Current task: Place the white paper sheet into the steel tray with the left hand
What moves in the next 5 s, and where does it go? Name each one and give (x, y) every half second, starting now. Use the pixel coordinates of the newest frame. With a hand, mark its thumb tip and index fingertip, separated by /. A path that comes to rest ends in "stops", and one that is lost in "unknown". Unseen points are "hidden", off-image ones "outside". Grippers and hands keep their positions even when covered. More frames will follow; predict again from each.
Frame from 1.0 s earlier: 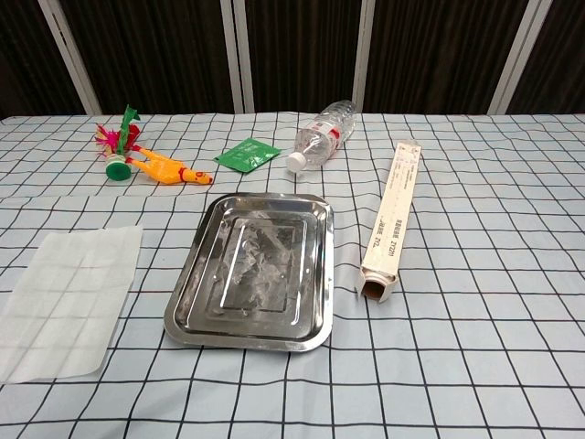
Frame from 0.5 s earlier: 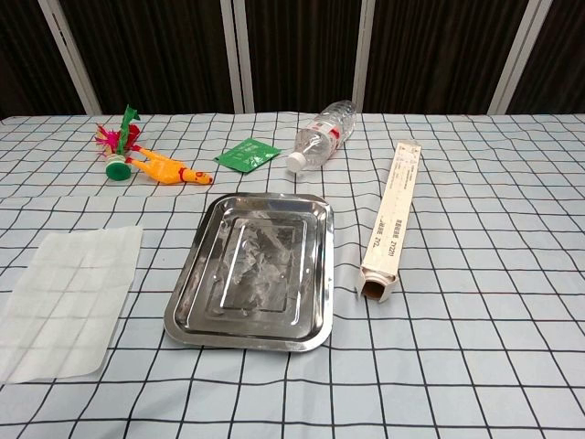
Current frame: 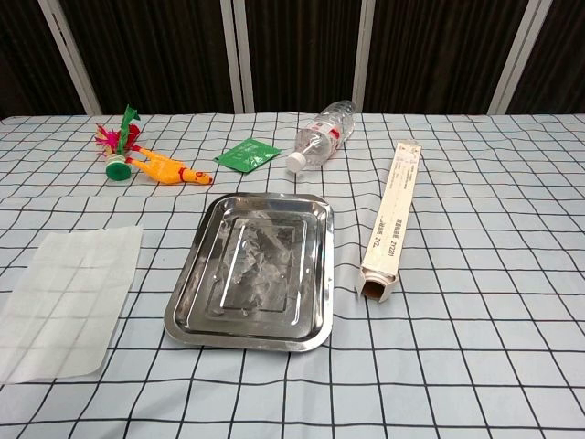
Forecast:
white paper sheet: (69, 301) (69, 301) (69, 301) (72, 296) (73, 295) (75, 292) (104, 232) (143, 151) (208, 165) (240, 243) (253, 271)
left robot hand: outside (0, 343)/(0, 316) (0, 359)/(0, 342) (0, 360)/(3, 349) (0, 360)/(0, 353) (0, 348)/(0, 342) (37, 205)/(37, 199) (122, 83)/(123, 74) (190, 100)/(193, 92) (191, 216)/(194, 210) (188, 273)/(192, 268)

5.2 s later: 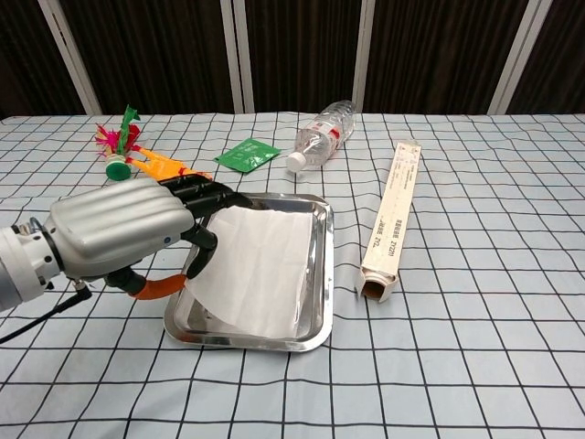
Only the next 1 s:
left robot hand: (186, 280)/(190, 275) (192, 286)/(196, 282) (159, 299)/(239, 219)

